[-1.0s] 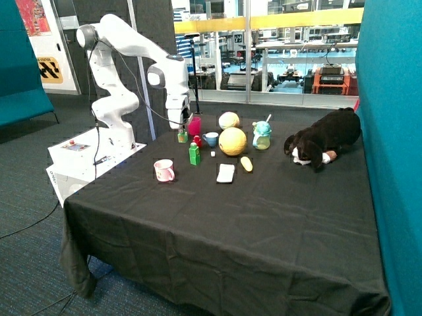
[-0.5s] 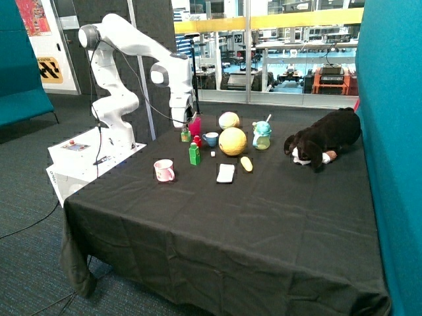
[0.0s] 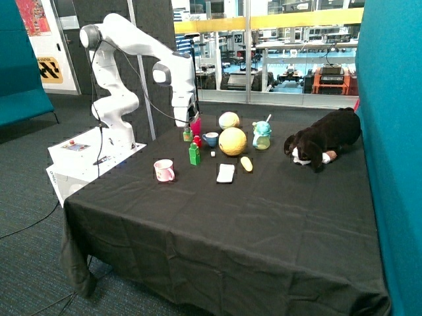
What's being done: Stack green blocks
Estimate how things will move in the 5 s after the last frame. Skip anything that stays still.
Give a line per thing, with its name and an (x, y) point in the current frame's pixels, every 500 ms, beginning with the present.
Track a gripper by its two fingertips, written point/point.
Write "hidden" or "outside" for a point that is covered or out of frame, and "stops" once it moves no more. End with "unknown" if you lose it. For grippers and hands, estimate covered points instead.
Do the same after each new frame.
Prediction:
small green block with yellow face: (188, 135) (189, 136) (189, 138) (193, 140) stops
white robot gripper: (185, 130)/(189, 129) (187, 130)/(191, 130) (187, 133)/(191, 132) (189, 135)/(193, 134) (190, 136)/(194, 135) (190, 137)/(194, 136) (189, 138)/(193, 137) (189, 138)/(194, 138) (191, 139)/(196, 138) (191, 139)/(198, 138) (188, 136)/(194, 135)

